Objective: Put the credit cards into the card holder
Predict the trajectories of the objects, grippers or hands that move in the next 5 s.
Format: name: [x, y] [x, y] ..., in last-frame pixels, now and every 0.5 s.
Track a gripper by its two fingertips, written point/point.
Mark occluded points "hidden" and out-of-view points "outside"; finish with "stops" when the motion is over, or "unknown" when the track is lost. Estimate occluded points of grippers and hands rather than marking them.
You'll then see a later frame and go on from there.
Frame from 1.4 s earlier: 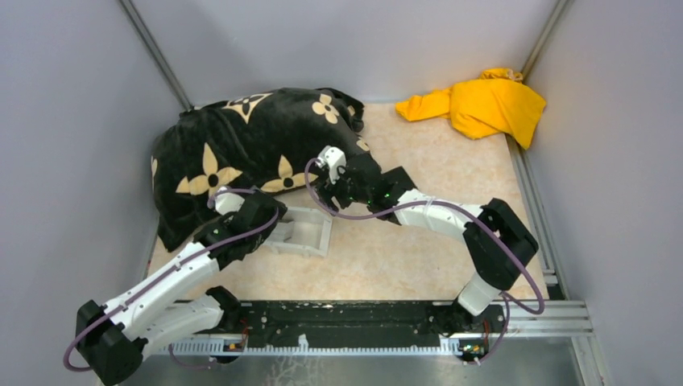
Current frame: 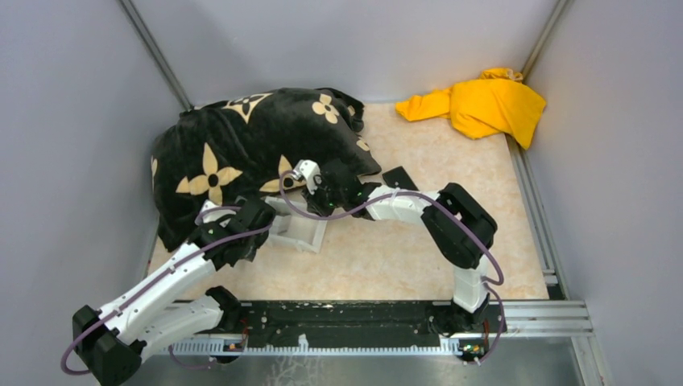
white card tray: [293, 224] [305, 221] [312, 219] stops
robot's left gripper: [256, 242]/[269, 214] [255, 244]/[270, 216] [258, 241]/[275, 217] [260, 242]/[278, 219] [257, 236]/[275, 212] [256, 236]/[272, 212] [256, 239]/[272, 216] [259, 236]/[275, 213] [262, 234]/[279, 212] [265, 236]/[282, 214] [267, 237]/[284, 216]
robot's right gripper: [308, 210]/[310, 206] [322, 212]/[326, 210] [340, 214]/[344, 213] [327, 222]/[347, 216] [315, 193]/[347, 180] [297, 201]/[312, 191] [303, 199]/[318, 193] [305, 199]/[319, 194] [303, 199]/[314, 196] [304, 199]/[312, 197] [303, 201]/[309, 199]

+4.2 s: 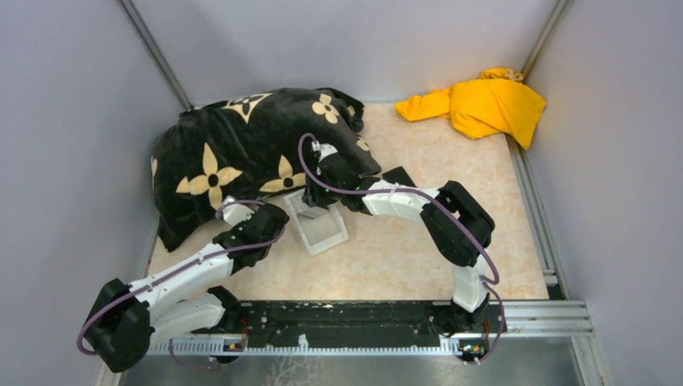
black credit card: hidden hidden hidden hidden hidden [322, 189] [343, 201] [347, 222] [344, 228] stops
robot's left gripper: [264, 233]/[280, 211] [266, 237]/[283, 215] [267, 238]/[284, 216] [267, 238]/[284, 216] [264, 232]/[285, 212] [271, 207]/[296, 193] [295, 191]/[317, 194] [325, 204]/[340, 219] [337, 214]/[346, 229] [341, 218]/[343, 222] [342, 218]/[345, 223]
robot's right gripper: [303, 199]/[314, 197] [304, 199]/[311, 197] [303, 202]/[308, 200] [306, 199]/[308, 199] [312, 195]/[313, 194] [318, 178]/[318, 177] [352, 190]/[353, 190] [351, 212]/[352, 211] [350, 215]/[351, 215] [346, 218]/[347, 217] [344, 214]/[345, 214]

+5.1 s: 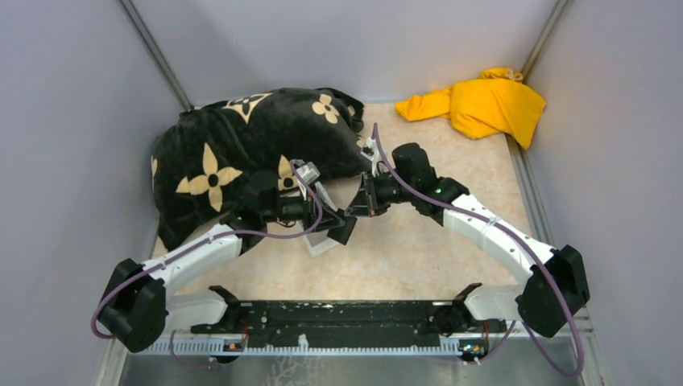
black flower-patterned pillow: [256, 152] [256, 152] [256, 152] [256, 153] [259, 152] [275, 138] [366, 113] [472, 110] [467, 126] [462, 142] [460, 147]
black credit card: [341, 228] [343, 220] [317, 196] [301, 181] hidden hidden hidden [305, 167] hidden hidden hidden
robot's left gripper: [344, 219]/[345, 222] [345, 215]/[345, 215] [318, 192]/[318, 192] [292, 176]/[292, 176] [282, 174]/[282, 174] [277, 173]/[277, 173] [284, 166]/[284, 166] [304, 162]/[304, 162] [313, 153]/[313, 153] [336, 158]/[336, 158] [345, 175]/[345, 175]
robot's right gripper: [345, 212]/[345, 212] [346, 206]/[351, 205] [329, 144]/[349, 140] [310, 134]/[337, 126] [322, 135]/[323, 134] [337, 95]/[339, 95] [435, 69]/[437, 69] [540, 82]/[541, 84] [481, 71]/[509, 87] [412, 108]/[434, 112] [379, 180]/[397, 178]

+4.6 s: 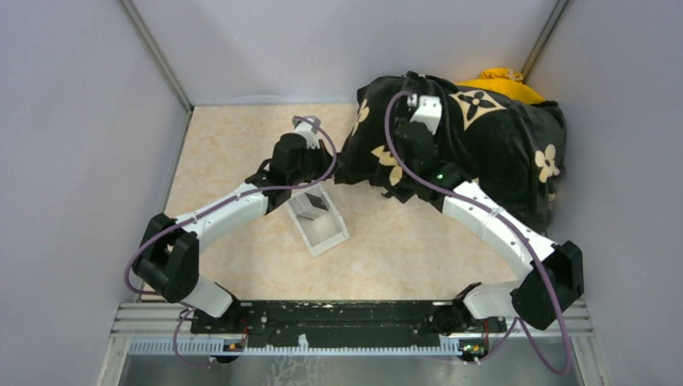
white card tray: [317, 220] [317, 220] [317, 220] [311, 223] [305, 226] stops
black credit card: hidden hidden [341, 196] [336, 195] [328, 192] [324, 192] [323, 193] [321, 191] [318, 188] [304, 163] [285, 172]
black card holder: [401, 186] [393, 190] [385, 195] [381, 195] [379, 193] [379, 193] [371, 204] [365, 210] [360, 212] stops
robot's left gripper: [340, 162]/[340, 162] [345, 180]/[345, 180] [343, 192]/[343, 192] [335, 188]/[335, 188] [326, 187]/[326, 187] [322, 186]/[322, 186] [320, 187]/[320, 187] [320, 190]/[320, 190] [317, 184]/[317, 184] [302, 155]/[302, 155] [280, 166]/[280, 166]
robot's right gripper: [401, 138]/[420, 140] [376, 184]/[394, 182] [376, 200]/[392, 196] [378, 198]/[392, 195] [376, 195]/[388, 191] [385, 194]/[386, 193] [364, 190]/[365, 189] [348, 201]/[349, 201] [338, 209]/[351, 205] [330, 209]/[345, 203] [320, 227]/[334, 219]

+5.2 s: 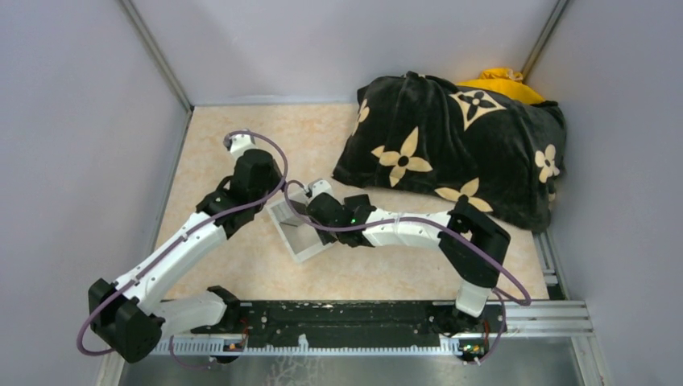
white card tray: [300, 227] [292, 220] [284, 198] [278, 182] stops
black credit card: [279, 177] hidden hidden [270, 192] [294, 199] [320, 208] [335, 213] [339, 214] [336, 211] stops
robot's left gripper: [275, 170]/[275, 170] [268, 177]/[268, 177] [256, 182]/[256, 182] [259, 186]/[259, 186] [275, 190]/[275, 190] [319, 203]/[319, 203] [335, 208]/[335, 208] [338, 208]/[338, 208] [335, 205]/[335, 205] stops
robot's right gripper: [322, 232]/[332, 226] [316, 223]/[319, 221] [304, 196]/[307, 194] [295, 188]/[302, 184] [312, 191]/[328, 182] [354, 200]/[368, 196] [384, 206]/[388, 206] [382, 209]/[386, 208] stops

